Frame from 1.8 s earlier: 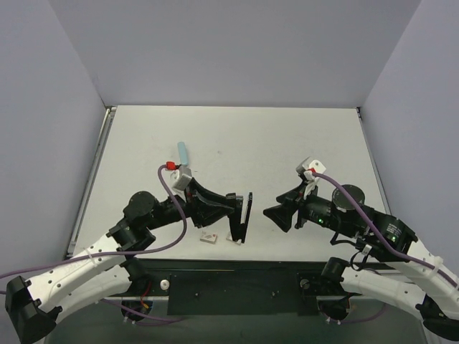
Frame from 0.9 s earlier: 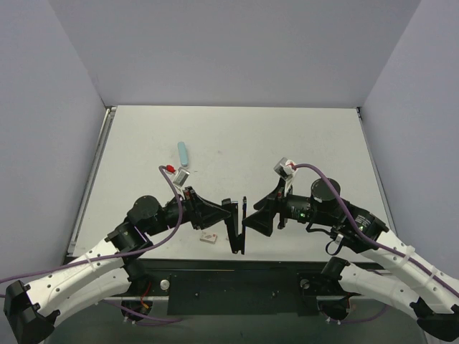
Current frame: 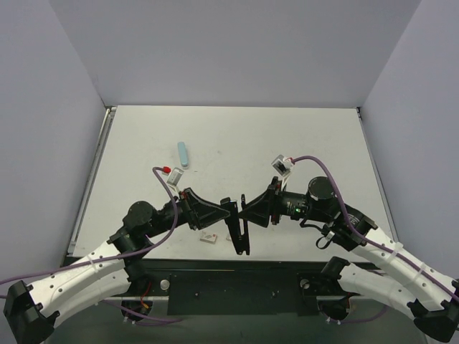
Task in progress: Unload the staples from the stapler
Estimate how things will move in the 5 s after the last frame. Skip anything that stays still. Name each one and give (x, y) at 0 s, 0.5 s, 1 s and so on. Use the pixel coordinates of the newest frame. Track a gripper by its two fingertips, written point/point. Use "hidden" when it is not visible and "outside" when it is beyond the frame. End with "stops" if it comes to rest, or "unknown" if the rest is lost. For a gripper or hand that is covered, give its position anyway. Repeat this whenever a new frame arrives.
black stapler: (237, 225) (233, 223) (229, 221) (227, 222) (228, 222) (230, 226) (231, 236) (230, 244) (229, 249) stops
robot's left gripper: (228, 209)/(229, 211) (227, 208)/(227, 210) (222, 202)/(220, 208) (224, 201)/(222, 207) (225, 200)/(225, 204) (228, 203)/(229, 207) (235, 214)/(235, 219) (237, 227)/(236, 234) (238, 230)/(237, 237) stops
robot's right gripper: (239, 214)/(242, 208) (237, 211)/(240, 206) (234, 210)/(235, 206) (232, 210)/(234, 206) (233, 212)/(235, 207) (243, 220)/(248, 209) (256, 227)/(260, 213) (252, 235)/(254, 220) (244, 242)/(246, 228) (241, 239)/(242, 229) (241, 241)/(241, 237)

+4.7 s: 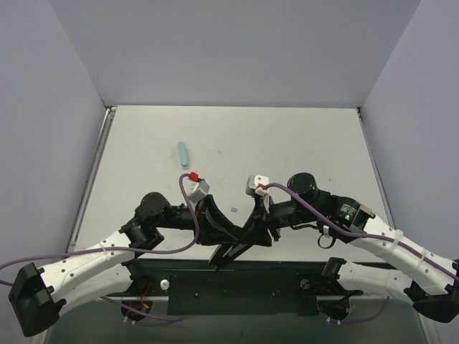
black stapler: (229, 249) (229, 250) (229, 251) (227, 249) (224, 245) (226, 243) (227, 236) (230, 224) (233, 212) (234, 201) (235, 196)
robot's left gripper: (239, 231)/(237, 238) (240, 233)/(239, 240) (241, 235)/(240, 242) (240, 232)/(240, 239) (235, 225)/(235, 232) (239, 224)/(239, 232) (237, 216)/(239, 223) (237, 204)/(240, 210) (237, 191)/(242, 196) (237, 180)/(242, 184) (236, 176)/(242, 180)
robot's right gripper: (241, 241)/(241, 231) (241, 241)/(242, 237) (243, 245)/(244, 240) (242, 244)/(243, 240) (245, 252)/(245, 248) (246, 247)/(247, 243) (252, 237)/(257, 228) (261, 209)/(262, 208) (251, 193)/(253, 192) (243, 182)/(245, 181) (242, 185)/(243, 185)

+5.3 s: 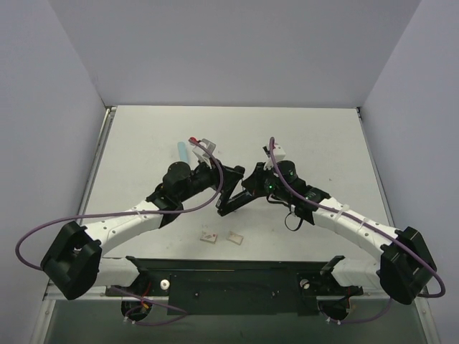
black stapler: (235, 193) (240, 182) (243, 177) (245, 172) (243, 173) (241, 169) (242, 169) (244, 174) (237, 178) (228, 182) (221, 189)
robot's left gripper: (237, 170)/(242, 173) (245, 155)/(250, 158) (249, 146)/(254, 149) (254, 136)/(260, 140) (258, 137)/(264, 141) (259, 132)/(265, 136) (259, 131)/(265, 135) (253, 138)/(258, 143) (239, 140)/(244, 146) (230, 143)/(236, 148) (215, 150)/(221, 152)
robot's right gripper: (242, 184)/(243, 183) (245, 179)/(246, 179) (247, 183)/(249, 183) (243, 181)/(244, 182) (237, 180)/(239, 180) (233, 178)/(234, 179) (239, 175)/(240, 175) (252, 180)/(253, 180) (271, 195)/(272, 194) (252, 232)/(253, 232) (237, 233)/(238, 232)

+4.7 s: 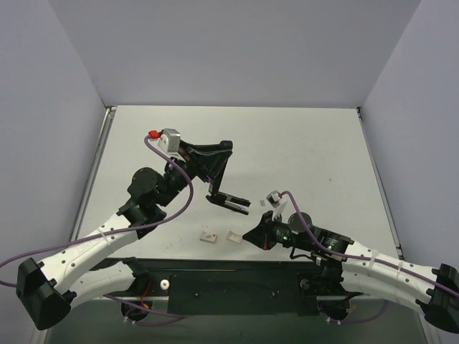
black stapler: (224, 183) (218, 192) (217, 198) (219, 201) (223, 218) (223, 229) (225, 235) (228, 238) (233, 241) (238, 235) (236, 212)
robot's left gripper: (224, 145)/(230, 149) (213, 154)/(219, 156) (208, 166)/(213, 168) (215, 178)/(219, 180) (227, 197)/(229, 201) (231, 209)/(232, 215) (233, 211)/(233, 218) (236, 220)/(235, 227) (241, 229)/(239, 237) (243, 220)/(243, 229) (236, 194)/(241, 200)
robot's right gripper: (243, 237)/(244, 236) (238, 228)/(240, 227) (240, 217)/(241, 216) (241, 212)/(243, 211) (247, 229)/(248, 227) (245, 239)/(246, 237) (236, 237)/(236, 235) (232, 236)/(232, 234) (236, 245)/(236, 243) (246, 237)/(246, 234) (264, 221)/(269, 214)

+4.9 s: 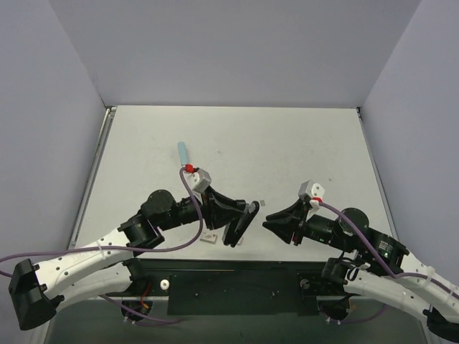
black stapler: (240, 223) (226, 182) (218, 159) (211, 146) (208, 147) stops
robot's left gripper: (239, 204)/(243, 210) (221, 166)/(229, 168) (212, 139)/(219, 139) (204, 134)/(211, 133) (201, 136)/(208, 136) (197, 133)/(215, 132) (208, 136)/(228, 138) (203, 190)/(220, 193) (194, 205)/(210, 208) (195, 209)/(210, 213) (195, 211)/(210, 215)
robot's right gripper: (262, 222)/(265, 217) (265, 219)/(274, 213) (264, 226)/(274, 221) (263, 227)/(275, 221) (264, 225)/(277, 220) (262, 228)/(276, 222) (262, 230)/(278, 224) (261, 235)/(277, 227) (255, 238)/(261, 235) (239, 252)/(244, 249) (234, 243)/(240, 241)

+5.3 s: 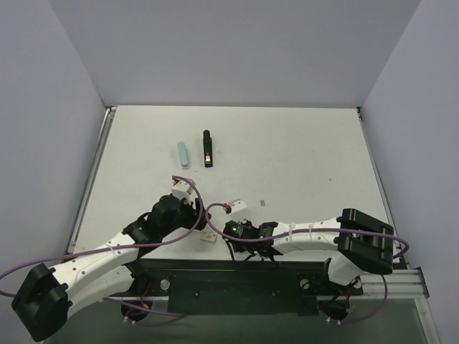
robot's left gripper: (195, 211)/(210, 215) (196, 211)/(210, 215) (196, 211)/(210, 216) (196, 212)/(210, 216) (196, 212)/(211, 217) (196, 212)/(210, 217) (192, 214)/(206, 218) (189, 215)/(204, 219) (188, 217)/(203, 221) stops
robot's right gripper: (235, 241)/(240, 238) (248, 224)/(257, 222) (265, 204)/(278, 203) (259, 202)/(270, 200) (259, 205)/(269, 203) (261, 202)/(265, 201) (258, 204)/(261, 203) (242, 208)/(245, 207) (233, 221)/(237, 220) (232, 229)/(235, 228) (233, 231)/(236, 230)

